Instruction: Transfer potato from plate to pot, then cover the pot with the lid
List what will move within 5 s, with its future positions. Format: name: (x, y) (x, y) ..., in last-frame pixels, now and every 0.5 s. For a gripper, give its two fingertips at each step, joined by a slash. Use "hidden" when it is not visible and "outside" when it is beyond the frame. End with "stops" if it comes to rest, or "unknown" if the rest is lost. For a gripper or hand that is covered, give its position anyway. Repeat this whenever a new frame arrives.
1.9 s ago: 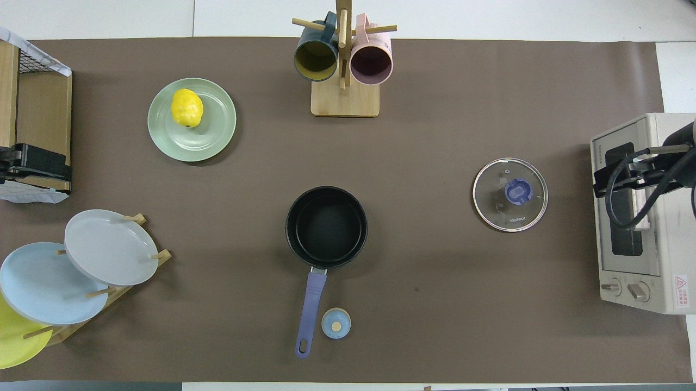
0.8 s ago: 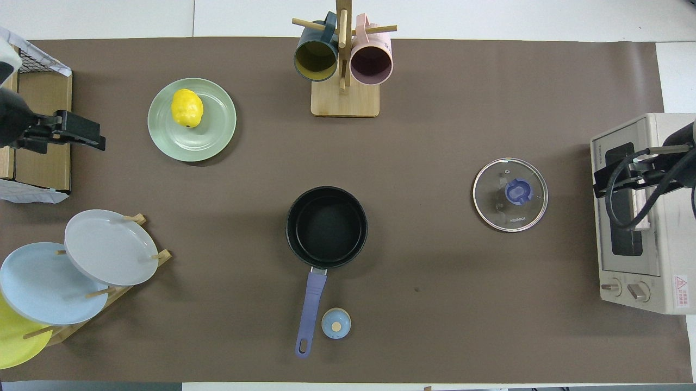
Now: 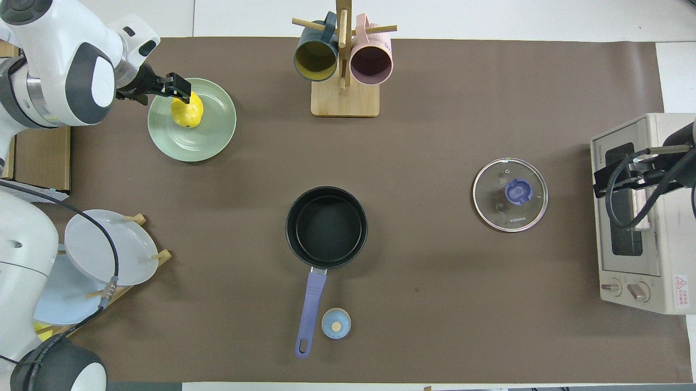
yellow potato: (187, 108) (187, 108) (187, 108) (182, 106) (161, 113) (245, 195) (292, 223) (314, 227) (321, 234) (326, 240) hidden
robot's left gripper: (186, 98)/(147, 100) (198, 95)/(161, 96) (200, 99)/(165, 101) (195, 103)/(171, 104) (165, 96)/(135, 102) (253, 183)/(219, 189) (314, 208)/(285, 214) (327, 207)/(300, 212) (330, 218)/(304, 221) (336, 227)/(311, 230) (338, 231)/(313, 233)
robot's right gripper: (659, 187)/(599, 191) (659, 187)/(599, 191) (659, 187)/(599, 191) (659, 187)/(599, 191) (621, 173)/(567, 181) (562, 173)/(518, 183) (548, 178)/(507, 190) (536, 182)/(497, 195) stops

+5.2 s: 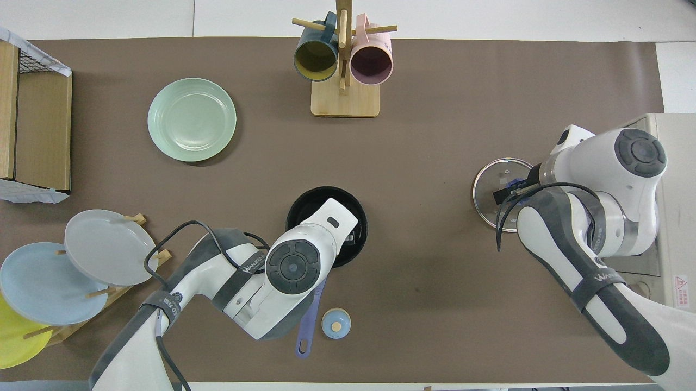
glass lid with blue knob: (510, 194) (507, 194) (498, 187) (448, 188) hidden hidden hidden hidden hidden hidden hidden
robot's left gripper: (339, 230)/(312, 233) (343, 220)/(303, 224) (317, 196)/(271, 204) (191, 177)/(135, 180) (107, 194)/(49, 193) (68, 194)/(4, 195) (80, 186)/(18, 186) (86, 189)/(25, 189) stops
robot's right gripper: (535, 185)/(499, 197) (527, 187)/(502, 196) (524, 182)/(499, 192) (461, 179)/(430, 186) (370, 213)/(338, 217) (347, 221)/(317, 225) (339, 224)/(309, 228) (338, 224)/(308, 227) (338, 223)/(309, 226) (338, 223)/(309, 226) (346, 223)/(303, 227)

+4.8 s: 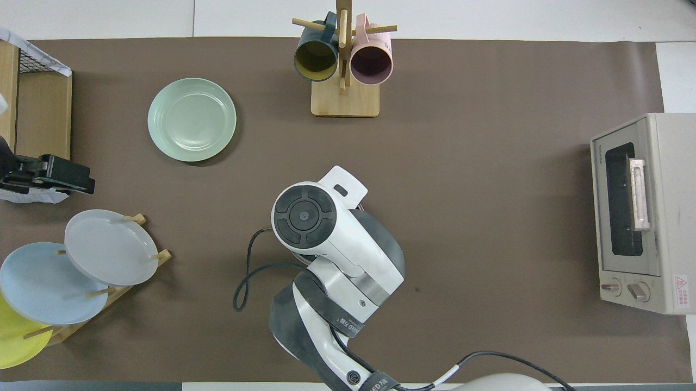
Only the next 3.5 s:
robot's right gripper: (346, 223)/(303, 227) (358, 209)/(313, 212) (463, 172)/(409, 178) (588, 167)/(528, 168) (616, 175)/(556, 178) (632, 186)/(572, 189) (640, 186)/(579, 187) (643, 184)/(583, 185)

